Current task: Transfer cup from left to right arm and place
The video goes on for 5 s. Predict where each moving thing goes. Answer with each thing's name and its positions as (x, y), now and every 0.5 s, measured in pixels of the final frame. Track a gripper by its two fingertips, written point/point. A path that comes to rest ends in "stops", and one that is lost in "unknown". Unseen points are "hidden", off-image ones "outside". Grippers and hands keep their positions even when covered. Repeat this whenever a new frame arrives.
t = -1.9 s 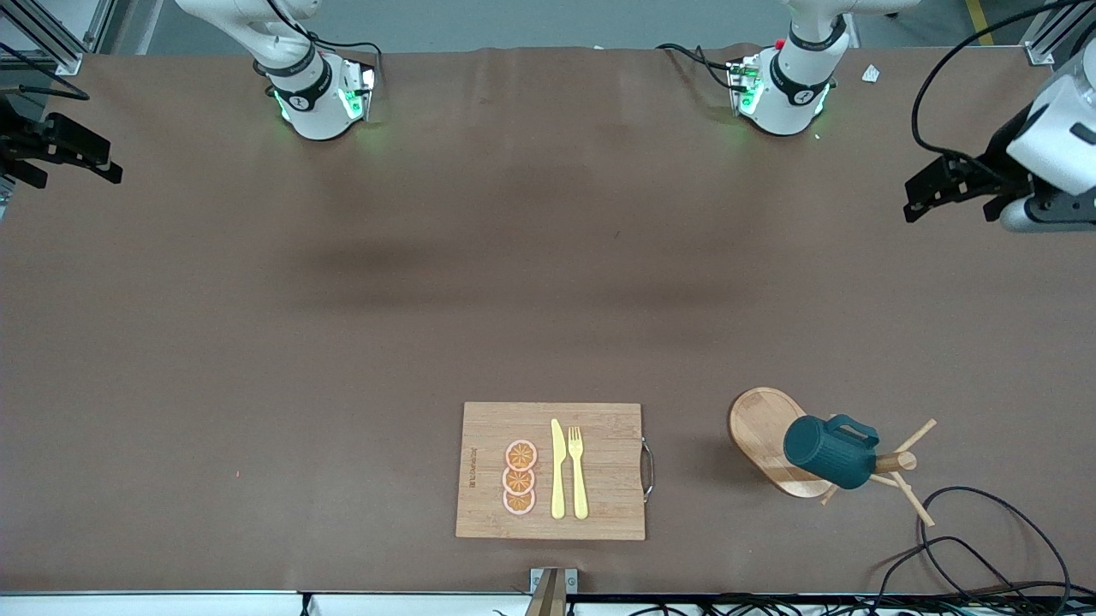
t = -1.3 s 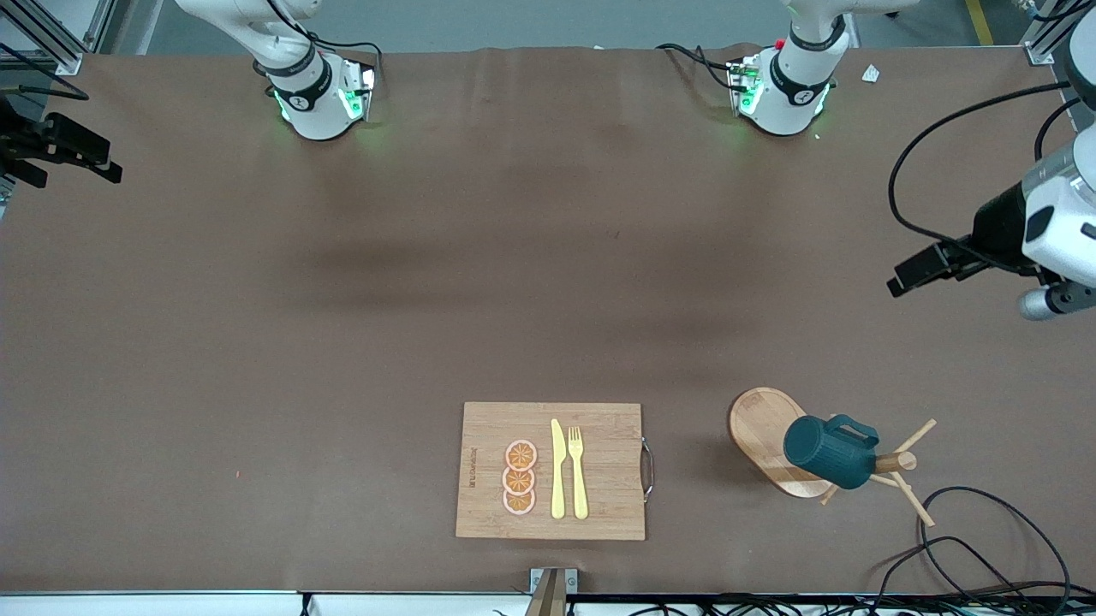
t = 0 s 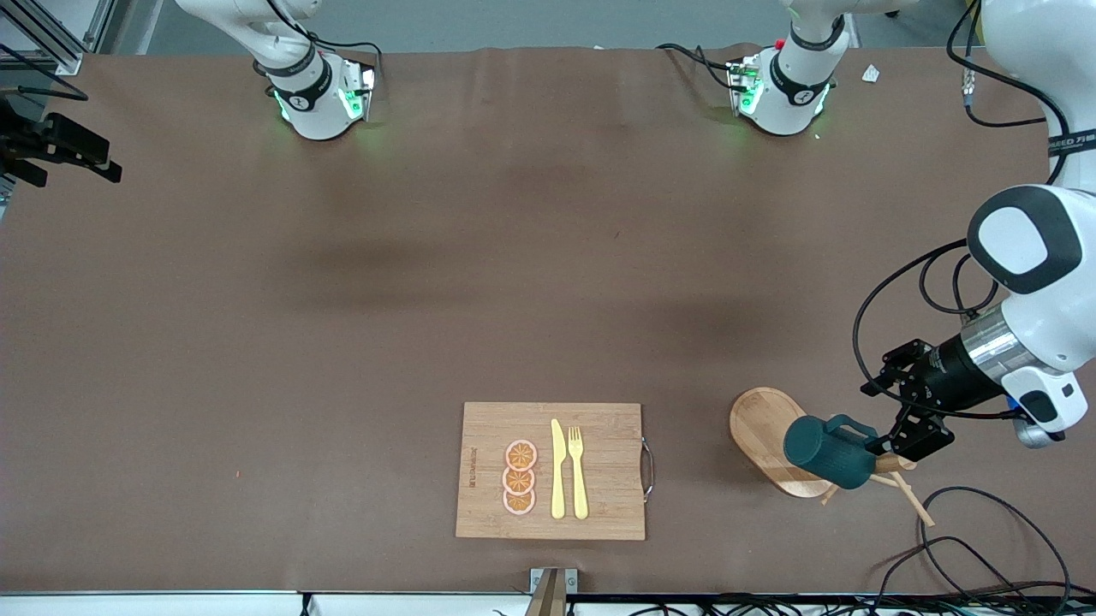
dark teal mug: (831, 450) (831, 450) (831, 450) (831, 450) (830, 450) (828, 449) (823, 431) (785, 394) (690, 363) (618, 344) (582, 335)
robot's left gripper: (871, 450)/(865, 396) (857, 467)/(850, 413) (843, 474)/(835, 421) (836, 474)/(828, 421) (830, 474)/(822, 421) (827, 472)/(819, 426) (826, 454)/(819, 406) (791, 423)/(787, 373) (681, 385)/(689, 338) (589, 354)/(614, 319) (554, 338)/(588, 312)

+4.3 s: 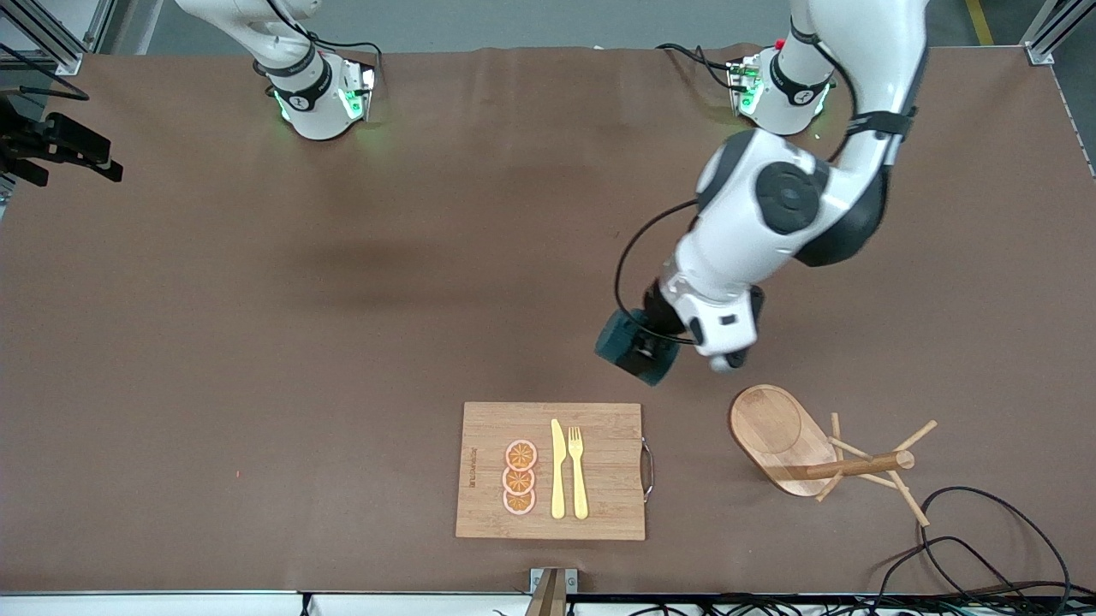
dark teal mug: (637, 347) (590, 338) (576, 332) (574, 315) (565, 311) (558, 314) (550, 317) stops
robot's left gripper: (620, 364)/(638, 323) (562, 342)/(593, 313) (547, 333)/(584, 312) (549, 319)/(586, 298) (543, 319)/(578, 300) (540, 327)/(576, 312) (530, 328)/(568, 317) (520, 315)/(562, 302) (519, 264)/(557, 245) (546, 218)/(583, 198) (588, 192)/(622, 169)
robot's right gripper: (49, 179)/(118, 175) (51, 180)/(120, 175) (49, 179)/(118, 175) (40, 178)/(110, 174) (67, 206)/(131, 203) (101, 240)/(159, 239) (173, 233)/(227, 249) (301, 247)/(351, 272) (401, 270)/(451, 288) (458, 281)/(506, 294) (484, 294)/(531, 302)

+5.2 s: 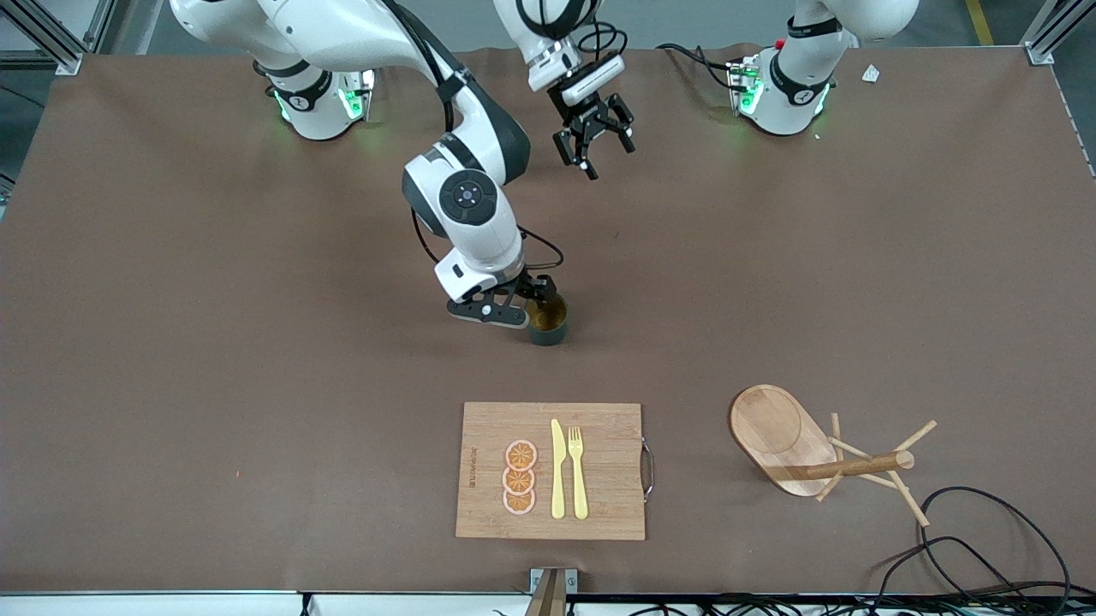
dark teal mug: (545, 317) (545, 317) (545, 317) (487, 320) (426, 324) (360, 325) (286, 321) (235, 319) (236, 320) stops
robot's left gripper: (596, 177)/(630, 151) (614, 132)/(652, 101) (639, 142)/(682, 103) (711, 184)/(766, 143) (830, 245)/(904, 212) (884, 257)/(961, 241) (934, 224)/(1014, 221) (915, 197)/(992, 198) (913, 199)/(990, 200) (922, 203)/(998, 203) (924, 204)/(1000, 203)
robot's right gripper: (493, 296)/(540, 303) (497, 304)/(543, 310) (506, 314)/(535, 317) (509, 319)/(511, 320) (438, 332)/(440, 331) (323, 337)/(325, 336) (224, 340)/(225, 338) (217, 336)/(219, 334) (220, 338)/(222, 336) stops

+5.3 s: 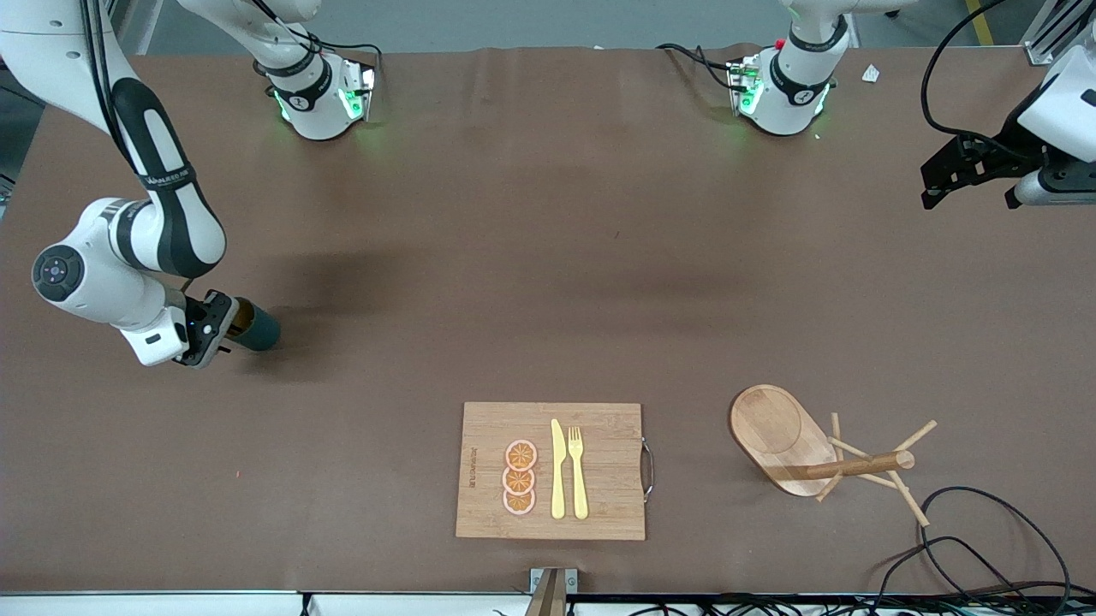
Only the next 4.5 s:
robot's right gripper: (223, 348)/(233, 330) (192, 346)/(220, 305) (141, 331)/(182, 294) (96, 315)/(151, 295) (75, 276)/(134, 269) (42, 228)/(111, 220) (39, 185)/(107, 185) (40, 168)/(108, 172) (39, 171)/(106, 175) (31, 174)/(100, 177)

